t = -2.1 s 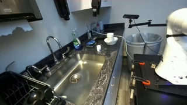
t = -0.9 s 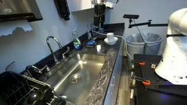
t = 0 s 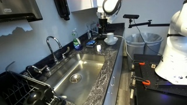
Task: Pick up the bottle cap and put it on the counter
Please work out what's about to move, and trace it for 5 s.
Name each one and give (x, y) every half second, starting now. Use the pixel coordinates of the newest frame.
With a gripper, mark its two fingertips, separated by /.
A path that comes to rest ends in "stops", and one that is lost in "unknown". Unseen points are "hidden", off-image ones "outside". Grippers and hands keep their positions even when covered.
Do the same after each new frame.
gripper: (105, 33)/(101, 37) (106, 34)/(102, 38) (106, 37)/(103, 39) (104, 36)/(101, 38) (103, 34)/(99, 37) (101, 36)/(98, 38) (98, 35)/(95, 38) (97, 37)/(94, 39) (96, 37)/(94, 39) (94, 38)/(93, 40) (93, 37)/(92, 40)

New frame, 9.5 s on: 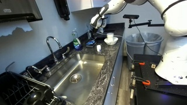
blue bottle cap: (92, 39) (94, 38) (96, 38) (98, 38) (100, 41) (102, 44) (103, 47) stops
gripper: (92, 37)/(92, 40) (94, 37)/(94, 39) (96, 37)/(97, 40) (97, 37)/(97, 39) (98, 39)/(98, 41) (103, 42)/(103, 44) (103, 45)/(103, 47) (103, 45)/(103, 47) (103, 44)/(103, 47) (103, 42)/(102, 45) (102, 39)/(102, 43)

